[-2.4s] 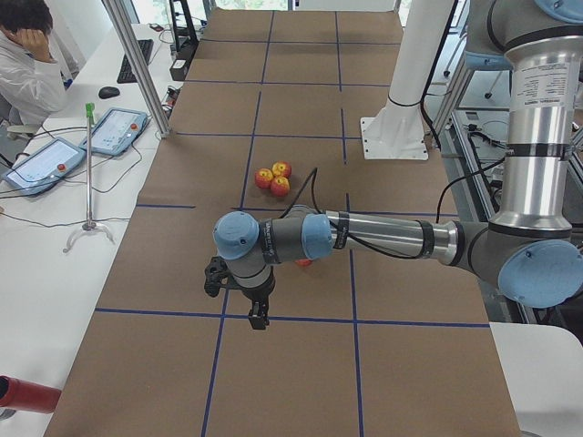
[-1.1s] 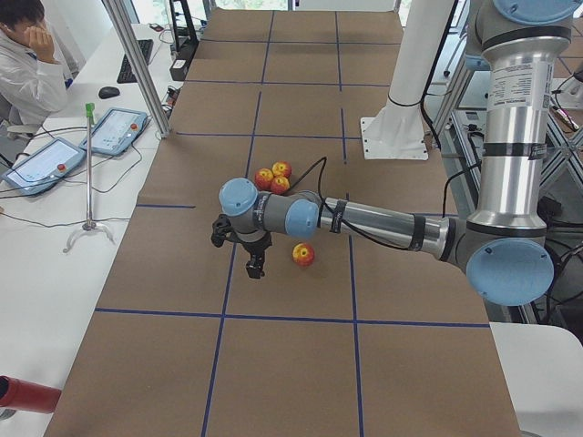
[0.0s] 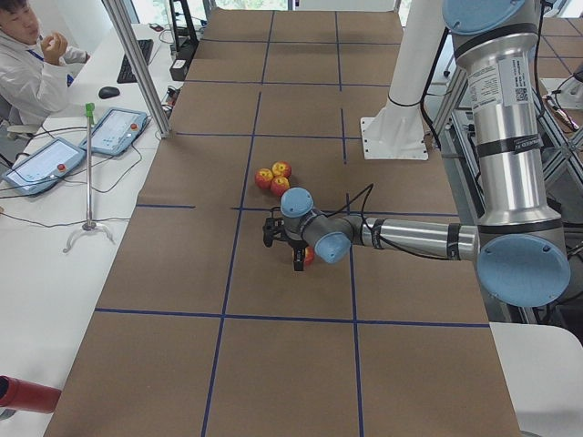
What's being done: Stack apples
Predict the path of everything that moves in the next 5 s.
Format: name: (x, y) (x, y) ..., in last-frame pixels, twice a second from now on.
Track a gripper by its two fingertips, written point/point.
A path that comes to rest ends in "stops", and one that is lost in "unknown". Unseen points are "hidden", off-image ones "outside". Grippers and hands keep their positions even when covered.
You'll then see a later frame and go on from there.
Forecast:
red-yellow apple: (303, 255) (303, 255) (303, 255) (297, 234) (283, 191) (281, 173) (280, 169) stops
robot's left gripper: (299, 267)/(301, 243) (302, 267)/(305, 243) (301, 268)/(304, 245) (301, 253)/(303, 235) (282, 203)/(284, 186) (278, 181)/(279, 167) (277, 177)/(277, 163) (277, 178)/(277, 164) (277, 179)/(277, 165) (277, 178)/(277, 160) (269, 166)/(270, 148)

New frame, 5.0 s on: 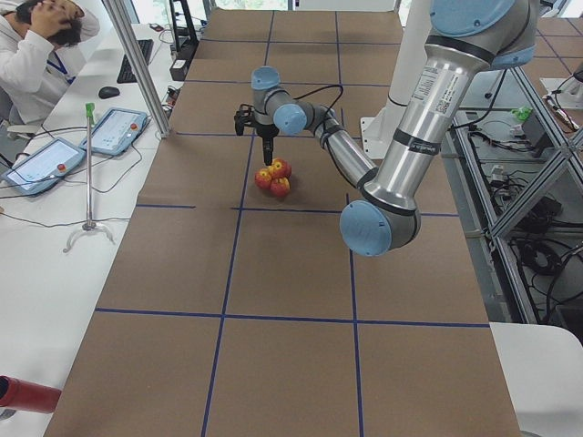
robot's left gripper: (269, 166)/(270, 147) (263, 189)/(267, 169) (253, 245)/(263, 221) (260, 299)/(271, 269) (266, 310)/(276, 279) (263, 312)/(273, 281) (256, 305)/(267, 274) (250, 299)/(262, 269) (248, 294)/(261, 265) (248, 292)/(261, 263) (245, 286)/(259, 257)

